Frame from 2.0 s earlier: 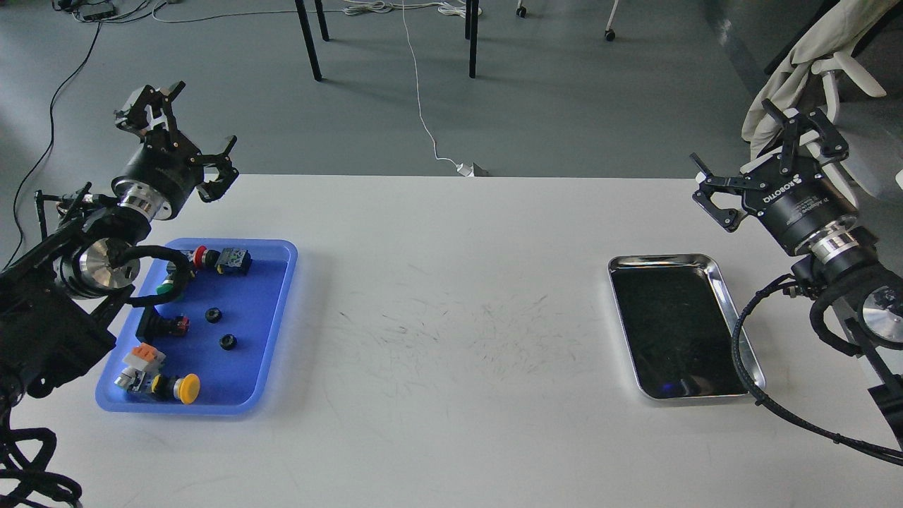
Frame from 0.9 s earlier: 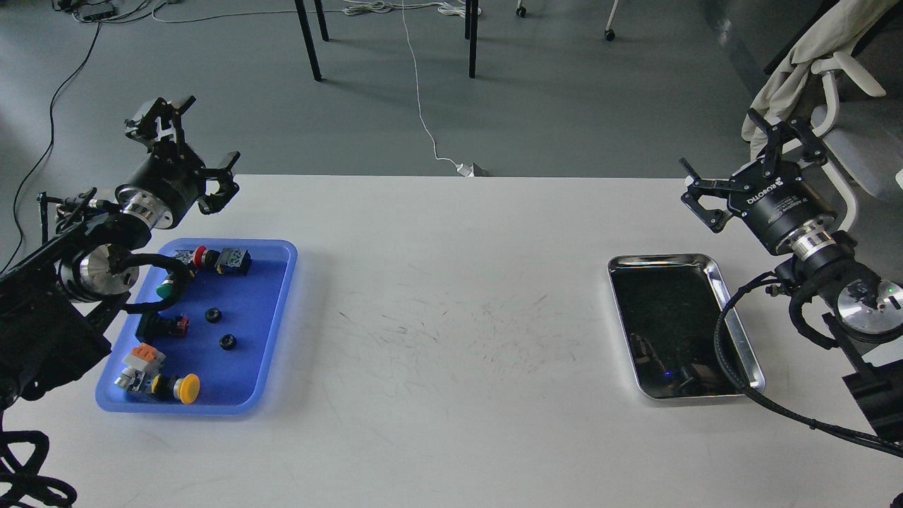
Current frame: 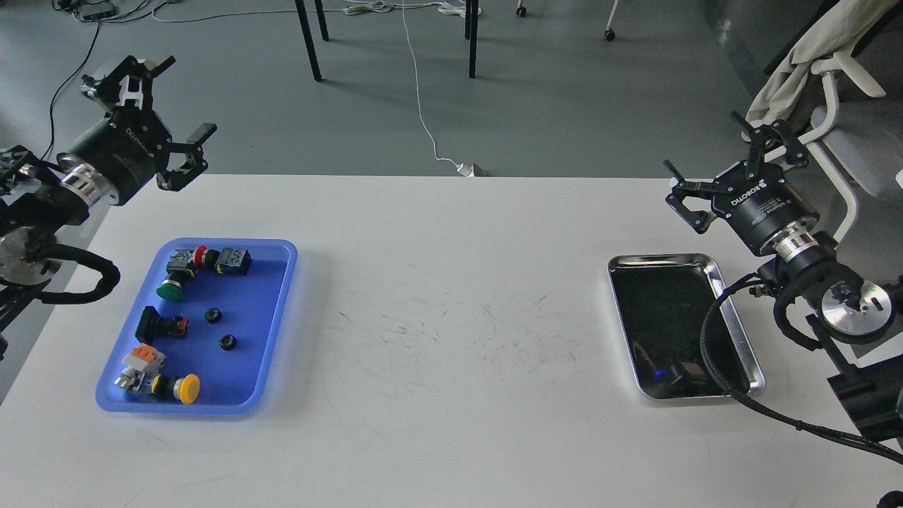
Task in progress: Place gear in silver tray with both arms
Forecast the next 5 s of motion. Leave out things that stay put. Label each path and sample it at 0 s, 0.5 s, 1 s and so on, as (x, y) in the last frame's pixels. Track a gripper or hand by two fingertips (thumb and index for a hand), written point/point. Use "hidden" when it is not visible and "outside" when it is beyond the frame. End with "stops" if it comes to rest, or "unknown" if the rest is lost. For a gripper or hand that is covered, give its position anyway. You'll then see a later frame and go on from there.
robot's left gripper: (162, 62)/(204, 124) (144, 63)/(163, 132) (195, 169)/(166, 199) (201, 280)/(153, 275) (222, 307)/(175, 292) (233, 314)/(190, 301) (233, 312)/(191, 300) (222, 321)/(184, 312) (226, 322)/(191, 313) (227, 319)/(191, 309) (228, 310)/(191, 296)

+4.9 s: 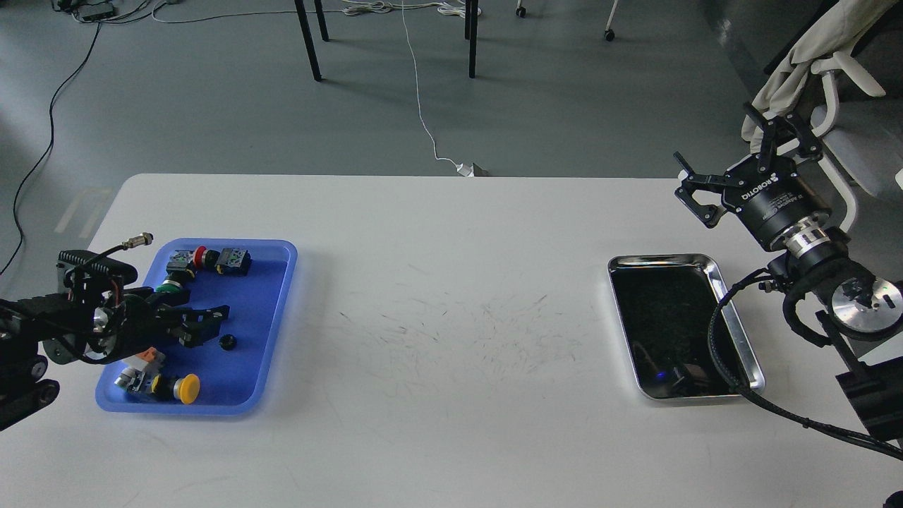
small black gear: (219, 315) (213, 315) (213, 315) (220, 315) (223, 298) (320, 248) (480, 284) hidden hidden (543, 377) (543, 377)
robot's left gripper: (227, 310)/(190, 297) (238, 319)/(202, 304) (233, 320)/(205, 307) (225, 317)/(213, 311) (227, 293)/(218, 289) (337, 249)/(329, 241) (531, 306)/(524, 297) (572, 333)/(564, 324) (556, 361)/(548, 353) (565, 390)/(528, 356) (600, 243)/(548, 233)
robot's right gripper: (744, 106)/(680, 151) (743, 105)/(679, 150) (741, 106)/(678, 151) (741, 107)/(677, 152) (741, 107)/(677, 152) (766, 102)/(701, 149) (831, 103)/(764, 153) (835, 105)/(768, 155) (834, 104)/(767, 154) (832, 102)/(765, 152) (811, 67)/(745, 123)

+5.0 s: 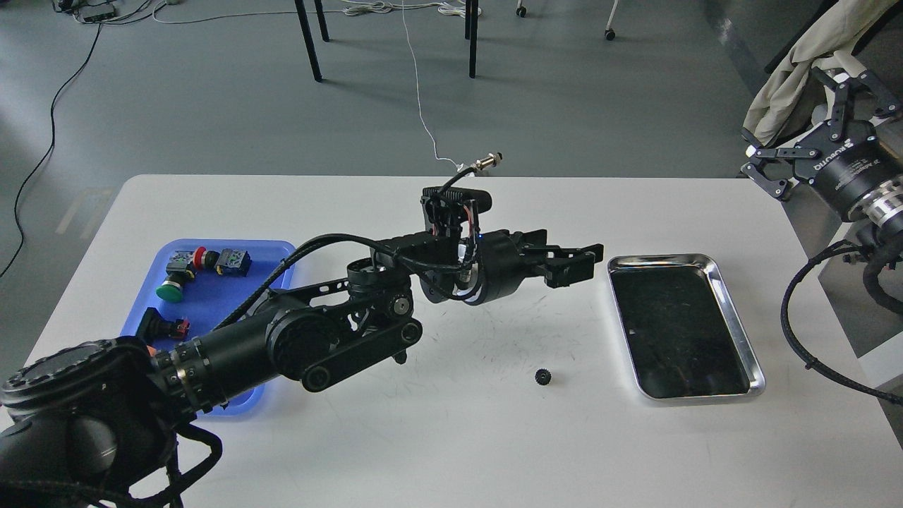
small black gear: (543, 377) (543, 377) (543, 377) (543, 377) (543, 377) (543, 377) (543, 377) (541, 378) (543, 374) (575, 301) (624, 300)
human hand on the left: outside outside outside outside outside outside (39, 8)/(42, 31) (114, 11)/(116, 32) (199, 20)/(198, 44) (259, 22)/(255, 45) (328, 12)/(325, 33)
human hand on the right: outside outside outside outside outside outside (20, 41)/(8, 52) (101, 41)/(94, 51) (187, 53)/(181, 63) (240, 56)/(232, 66) (308, 43)/(300, 52)
robot's left gripper: (599, 237)/(547, 229) (331, 129)/(308, 166) (231, 98)/(255, 153) (231, 91)/(259, 147) (226, 85)/(255, 142) (217, 79)/(247, 137) (206, 76)/(238, 134) (198, 79)/(231, 136) (197, 81)/(230, 138) (175, 79)/(208, 136) (166, 86)/(198, 144)
robot's right gripper: (809, 66)/(743, 123) (738, 74)/(691, 139) (594, 203)/(633, 240) (569, 343)/(623, 332) (514, 367)/(566, 351) (513, 382)/(563, 366) (527, 388)/(564, 375) (529, 378)/(554, 368) (543, 377)/(546, 375) (611, 260)/(615, 260) (675, 292)/(679, 292)

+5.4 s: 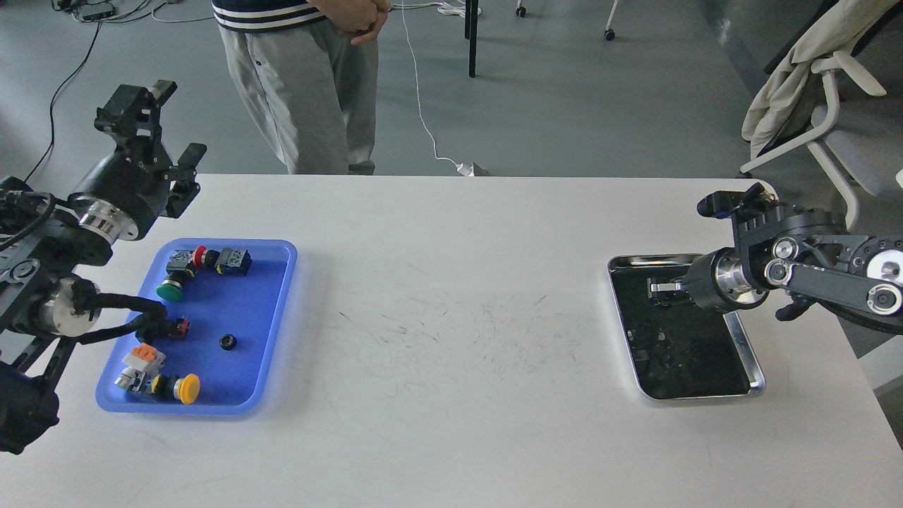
human hand on the left: (381, 4)/(378, 24) (415, 16)/(413, 39) (515, 24)/(516, 51) (611, 44)/(608, 72) (714, 40)/(709, 67) (804, 14)/(799, 40) outside outside outside outside outside
human hand on the right: (360, 34)/(353, 42) (398, 48)/(391, 57) (502, 61)/(496, 70) (589, 81)/(582, 90) (691, 75)/(684, 83) (779, 54)/(772, 62) outside outside outside outside outside
robot's left gripper: (166, 86)/(197, 144) (167, 87)/(198, 144) (164, 88)/(196, 145) (155, 103)/(184, 159) (89, 93)/(113, 152) (51, 64)/(70, 127) (65, 53)/(79, 117) (124, 44)/(116, 98) (205, 135)/(167, 159) (244, 281)/(196, 254) (245, 329)/(201, 301)
robot's right gripper: (657, 299)/(661, 299) (657, 306)/(661, 307) (634, 293)/(685, 295) (619, 205)/(667, 222) (705, 74)/(692, 142) (867, 109)/(796, 159) (789, 72)/(720, 125) (772, 44)/(707, 107) (803, 58)/(732, 117) (776, 152)/(710, 194) (768, 164)/(704, 206)

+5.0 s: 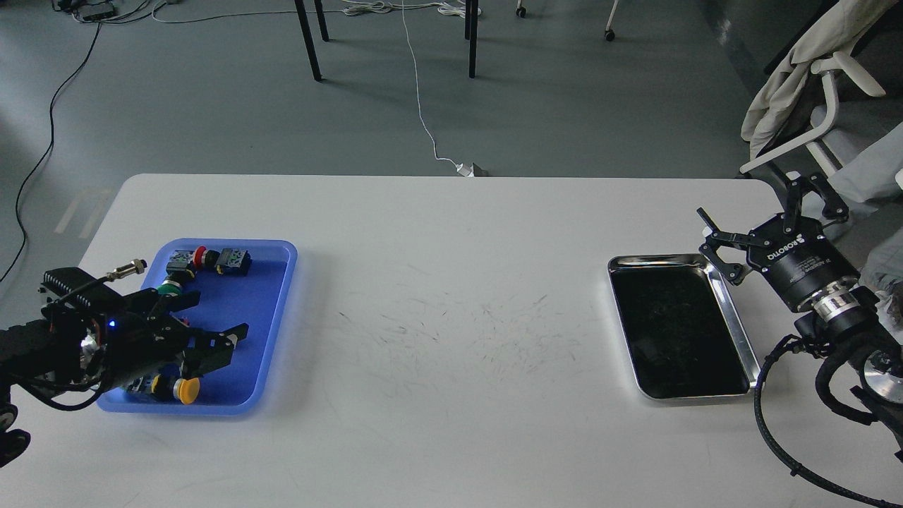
small black gear: hidden (229, 341) (229, 341) (229, 341) (230, 340) (232, 324) (287, 268) (454, 277) (548, 329) (553, 350) hidden
robot's left gripper: (245, 329)/(201, 302) (256, 340)/(214, 314) (246, 341)/(205, 317) (253, 355)/(222, 334) (243, 343)/(229, 334) (240, 329)/(234, 325) (291, 254)/(286, 249) (485, 266)/(479, 261) (583, 340)/(577, 334) (543, 359)/(538, 353) (555, 366)/(525, 338)
robot's right gripper: (768, 164)/(705, 206) (776, 158)/(710, 199) (776, 158)/(710, 199) (775, 158)/(710, 200) (775, 158)/(709, 200) (774, 157)/(709, 199) (791, 152)/(724, 194) (831, 152)/(763, 196) (838, 159)/(770, 202) stops

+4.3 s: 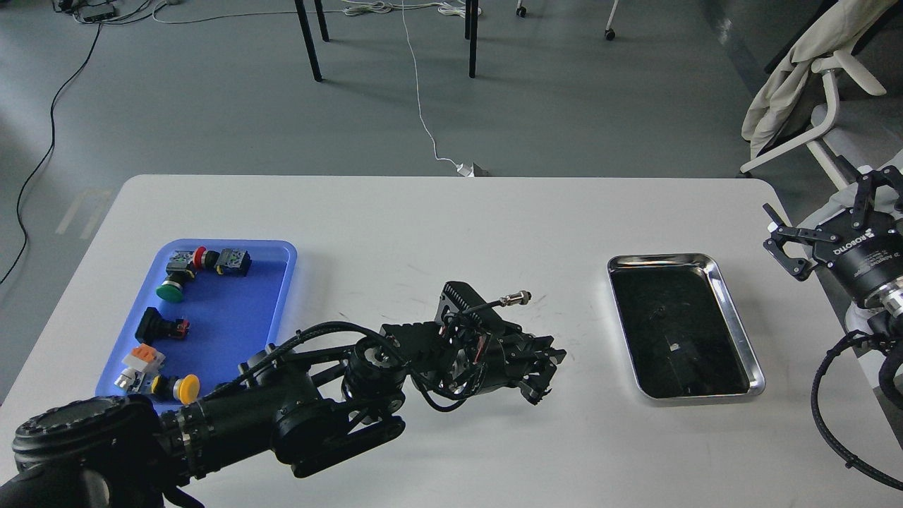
small black gear: (553, 350) hidden hidden (526, 361) stops
robot's left gripper: (556, 354)/(551, 349) (547, 360)/(535, 348) (564, 350)/(521, 319) (491, 154)/(450, 166) (256, 60)/(262, 115) (231, 69)/(254, 127) (230, 68)/(254, 126) (229, 58)/(254, 116) stops
robot's right gripper: (838, 159)/(770, 202) (837, 163)/(770, 205) (828, 157)/(761, 201) (718, 150)/(678, 212) (583, 226)/(612, 272) (497, 339)/(549, 339) (510, 366)/(563, 355) (507, 371)/(557, 353) (510, 367)/(547, 350) (518, 358)/(551, 343) (511, 357)/(544, 344)

